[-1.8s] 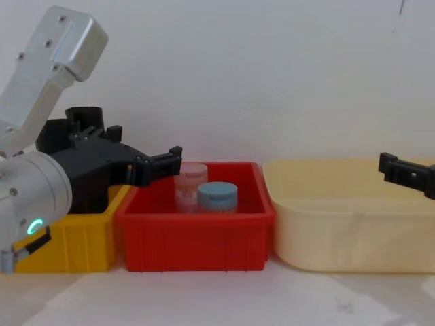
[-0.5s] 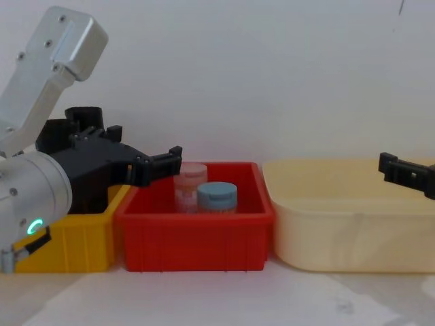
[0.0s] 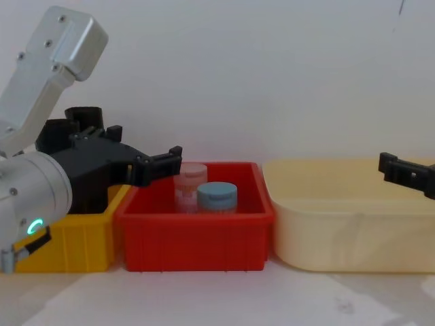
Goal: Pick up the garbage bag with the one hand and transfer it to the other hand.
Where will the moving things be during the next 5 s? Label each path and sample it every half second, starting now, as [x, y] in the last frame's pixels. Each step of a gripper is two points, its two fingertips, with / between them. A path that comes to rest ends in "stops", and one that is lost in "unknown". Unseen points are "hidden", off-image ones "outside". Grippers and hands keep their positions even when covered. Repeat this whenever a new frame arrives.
left gripper: [177, 160]/[117, 134] [155, 123]/[95, 100] [99, 92]/[49, 77] [22, 91]/[0, 86] [10, 113]/[3, 109] [27, 124]/[12, 119] [44, 135]/[21, 128] [72, 140]/[43, 133] [95, 137]/[68, 130] [96, 136]/[79, 128] [94, 135]/[83, 128]
right gripper: [383, 164]/[434, 179] [352, 144]/[401, 152] [309, 120]/[344, 123] [262, 105]/[275, 105] [243, 109]/[252, 108] [238, 107]/[247, 106] [233, 105]/[242, 105] [232, 102]/[242, 102] [239, 105]/[248, 105] [236, 118]/[244, 118] [222, 136]/[228, 137]

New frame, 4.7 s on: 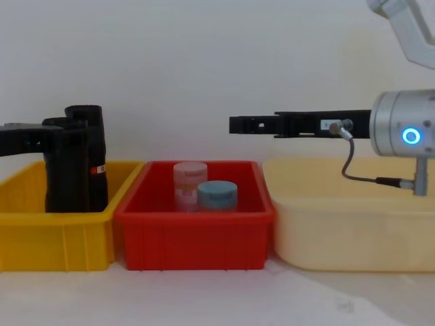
black garbage bag roll: [67, 181] [68, 181] [68, 181] [68, 181] [68, 181] [68, 181] [68, 181] [68, 181] [68, 181] [68, 181] [99, 128]
toothpick jar with blue lid: [217, 217] [217, 217] [217, 217] [217, 217] [217, 217] [217, 217] [217, 217] [217, 217] [217, 217] [217, 217] [251, 166]
left gripper: [94, 135]/[82, 128] [94, 135]/[83, 128] [94, 135]/[83, 128] [94, 134]/[84, 128] [94, 134]/[84, 128] [94, 134]/[84, 128] [94, 134]/[84, 128] [94, 134]/[84, 128] [94, 134]/[84, 128] [94, 134]/[83, 128] [122, 78]/[111, 75]
right gripper: [232, 125]/[239, 125] [216, 143]/[220, 144] [201, 161]/[201, 163] [187, 173]/[184, 178] [181, 180]/[178, 186] [184, 183]/[181, 189] [187, 189]/[186, 195] [190, 192]/[189, 198] [194, 193]/[194, 196] [194, 193]/[194, 196] [228, 141]/[232, 144]

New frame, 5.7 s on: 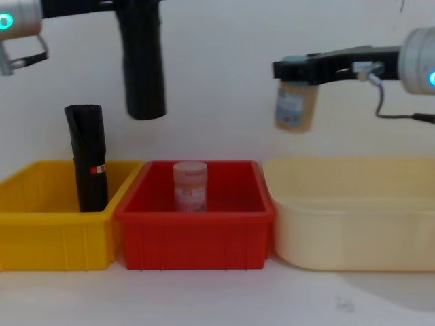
black garbage bag roll: [142, 54] [221, 43] [300, 37] [325, 37] [333, 37] [336, 37] [336, 37] [336, 37] [336, 37] [335, 38] [332, 38]
toothpick jar with blue lid: [297, 94] [360, 107] [419, 127] [424, 203] stops
left gripper: [162, 0]/[151, 0] [242, 0]/[228, 0] [321, 0]/[305, 0] [346, 0]/[329, 0] [354, 0]/[336, 0] stops
right gripper: [276, 69]/[283, 72] [339, 78]/[348, 80] [398, 93]/[409, 95] [399, 96]/[428, 98] [381, 66]/[420, 65] [355, 27]/[399, 25] [340, 31]/[372, 27] [324, 40]/[347, 36] [309, 43]/[327, 39] [302, 45]/[316, 42] [303, 44]/[314, 43]

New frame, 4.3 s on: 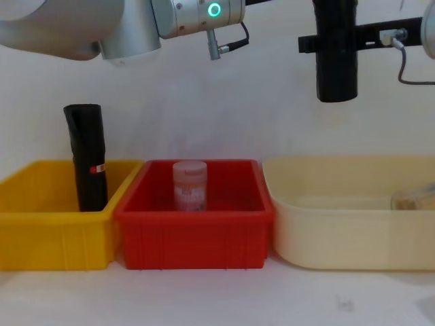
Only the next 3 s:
black garbage bag roll: [336, 37] [333, 38] [330, 39] [341, 38] [350, 50] [349, 111] [349, 173]
left gripper: [358, 0]/[340, 0] [358, 0]/[340, 0] [358, 0]/[340, 0] [360, 0]/[335, 0] [362, 0]/[330, 0] stops
right gripper: [301, 45]/[317, 41] [302, 44]/[315, 42] [303, 44]/[313, 43] [314, 44]/[325, 43] [328, 48]/[341, 46] [351, 65]/[369, 63] [373, 83]/[398, 79]

